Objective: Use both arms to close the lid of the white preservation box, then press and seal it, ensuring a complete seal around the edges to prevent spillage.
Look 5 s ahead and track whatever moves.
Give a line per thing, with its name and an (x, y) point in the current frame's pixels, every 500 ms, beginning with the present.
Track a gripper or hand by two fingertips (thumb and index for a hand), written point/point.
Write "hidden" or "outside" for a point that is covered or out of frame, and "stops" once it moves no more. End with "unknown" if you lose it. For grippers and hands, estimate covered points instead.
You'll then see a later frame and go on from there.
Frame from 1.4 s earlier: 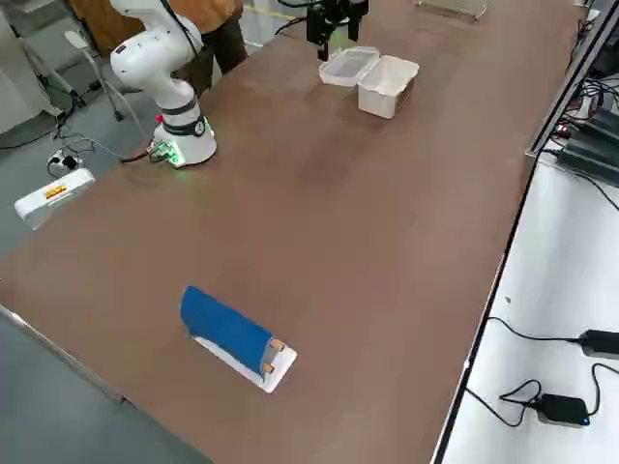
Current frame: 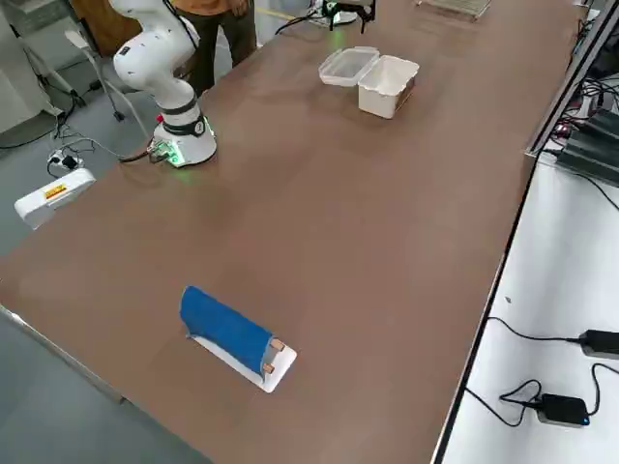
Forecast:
left gripper: (331, 30)/(363, 33) (326, 34)/(355, 38) (321, 39)/(347, 44) (317, 44)/(340, 50) (318, 50)/(339, 56) (319, 57)/(339, 63) (320, 58)/(336, 63) (321, 60)/(334, 63) (322, 61)/(332, 64) (327, 62)/(332, 65) (331, 59)/(335, 62)

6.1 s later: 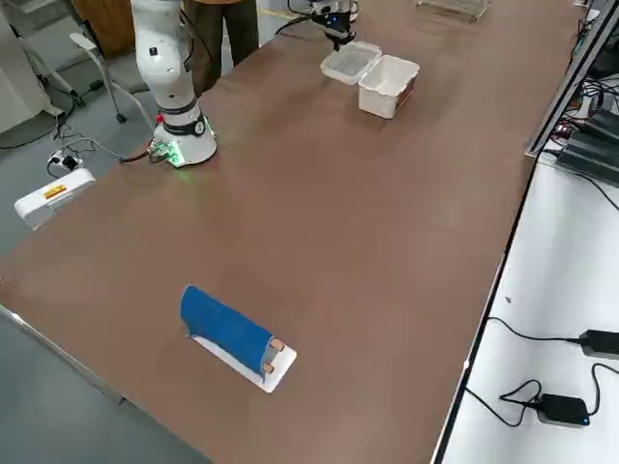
white box with hinged lid: (375, 78) (382, 75) (389, 72) (387, 71) (387, 70) (386, 68) (386, 66) (387, 65) (386, 66) (383, 68) (382, 70)
left gripper: (335, 49)/(338, 51) (345, 43)/(348, 45) (355, 37)/(358, 39) (354, 34)/(356, 36) (354, 30)/(357, 32) (356, 25)/(359, 27) (357, 20)/(360, 22) (362, 17)/(365, 19) (366, 17)/(369, 19) (370, 17)/(373, 19) (376, 20)/(380, 22)

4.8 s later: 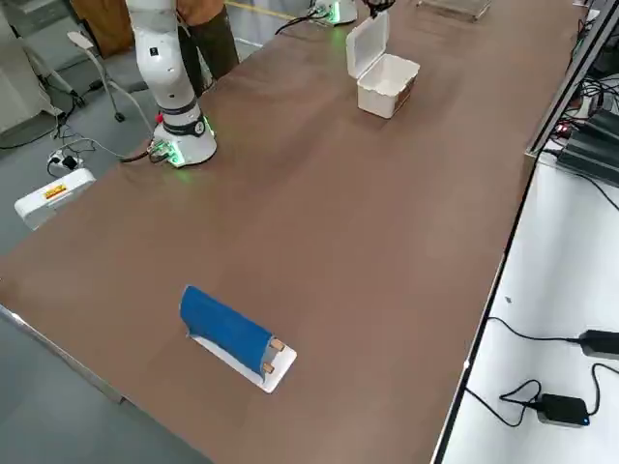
white box with hinged lid: (381, 69) (384, 73) (387, 78) (389, 81) stops
left gripper: (372, 17)/(375, 19) (382, 23)/(387, 27) (391, 29)/(399, 34) (398, 37)/(408, 42) (395, 52)/(400, 54) (393, 62)/(396, 63) stops
right gripper: outside outside outside outside outside outside outside (423, 40)/(427, 41) (415, 44)/(418, 45) (406, 49)/(410, 50) (405, 51)/(409, 52)
human hand on the left: outside outside outside (122, 43)/(121, 51) (132, 40)/(131, 48) (138, 39)/(137, 46) outside outside outside outside outside
human hand on the right: outside outside outside outside outside (197, 21)/(203, 29) outside outside outside (252, 18)/(254, 25) (251, 17)/(253, 24)

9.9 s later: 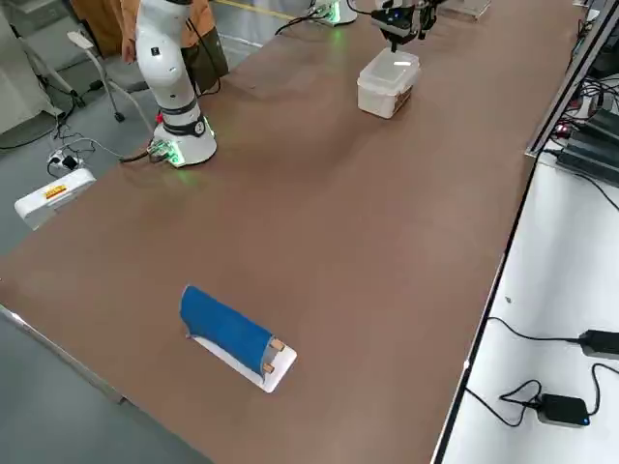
left gripper: (392, 51)/(395, 52) (386, 77)/(388, 78) (381, 90)/(384, 91) (378, 94)/(380, 95) (376, 96)/(379, 97) (376, 96)/(378, 97) (375, 95)/(378, 96) (375, 95)/(378, 96) (388, 88)/(391, 88) (401, 81)/(403, 81) (414, 80)/(417, 79)
right gripper: (420, 39)/(424, 40) (413, 43)/(417, 44) (406, 49)/(410, 50) (400, 57)/(404, 58) (398, 60)/(401, 61) (398, 60)/(401, 61) (398, 60)/(401, 61) (398, 60)/(401, 61) (402, 53)/(406, 53) (407, 45)/(411, 46) (411, 47)/(415, 48)
human hand on the left: (133, 55)/(130, 63) outside outside (32, 39)/(26, 45) outside outside outside outside outside outside (84, 71)/(81, 79)

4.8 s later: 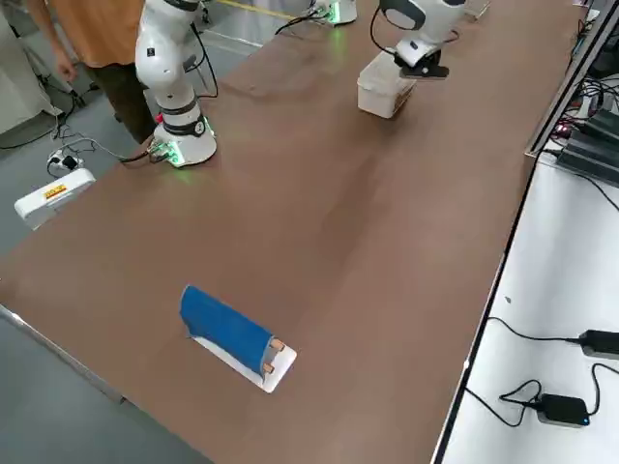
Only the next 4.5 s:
left gripper: (408, 76)/(411, 76) (424, 85)/(427, 84) (413, 83)/(416, 81) (411, 84)/(414, 82) (409, 85)/(412, 83) stops
right gripper: (410, 41)/(414, 42) (412, 57)/(416, 58) stops
human hand on the left: (75, 72)/(72, 81) (98, 68)/(96, 76) (105, 68)/(104, 76) stops

